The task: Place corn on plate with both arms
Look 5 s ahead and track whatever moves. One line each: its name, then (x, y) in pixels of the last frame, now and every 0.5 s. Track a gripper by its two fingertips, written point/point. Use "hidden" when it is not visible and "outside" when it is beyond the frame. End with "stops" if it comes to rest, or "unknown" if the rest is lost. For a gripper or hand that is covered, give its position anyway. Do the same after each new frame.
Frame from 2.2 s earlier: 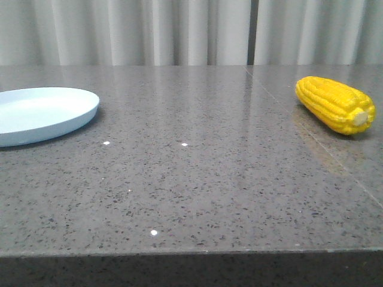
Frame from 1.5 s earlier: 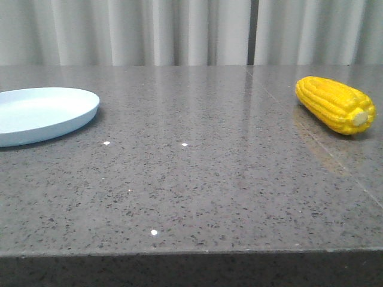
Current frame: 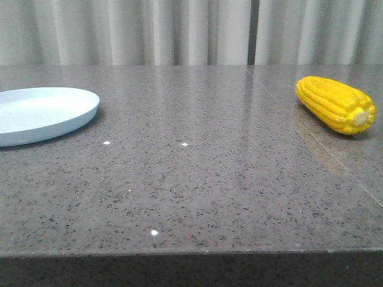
light blue plate: (25, 116) (25, 116) (25, 116) (25, 116) (25, 116) (32, 116) (85, 105) (150, 103) (162, 117) stops
robot's left gripper: outside outside outside outside outside outside (11, 75)/(12, 75) (100, 88)/(101, 88) (89, 93)/(116, 85) outside outside

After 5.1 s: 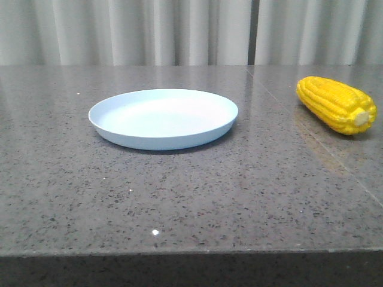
yellow corn cob: (336, 105) (336, 105) (336, 105) (336, 105) (330, 100) (291, 70) (234, 68) (177, 102) stops
robot's right gripper: outside outside outside (345, 71)/outside (310, 114)/(348, 119) (307, 88)/(335, 92) (196, 66)/(226, 68) (162, 114)/(192, 116) (157, 91)/(206, 94) outside outside

